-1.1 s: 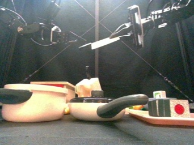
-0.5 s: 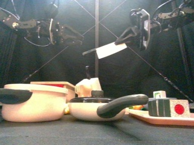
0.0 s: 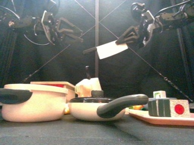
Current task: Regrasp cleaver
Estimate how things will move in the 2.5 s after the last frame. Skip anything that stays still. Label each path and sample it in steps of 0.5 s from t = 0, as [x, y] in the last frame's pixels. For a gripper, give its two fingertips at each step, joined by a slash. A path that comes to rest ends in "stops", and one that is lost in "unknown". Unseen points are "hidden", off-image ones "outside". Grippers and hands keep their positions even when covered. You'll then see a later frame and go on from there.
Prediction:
left gripper: [82, 32]/[82, 41] [85, 41]/[85, 48] [89, 46]/[88, 52] [90, 47]/[90, 51] [92, 48]/[91, 51] [93, 48]/[92, 50]
right gripper: [116, 43]/[117, 43] [115, 41]/[116, 41] [115, 39]/[116, 40] [117, 42]/[118, 43] [119, 45]/[120, 46] [120, 48]/[121, 48]

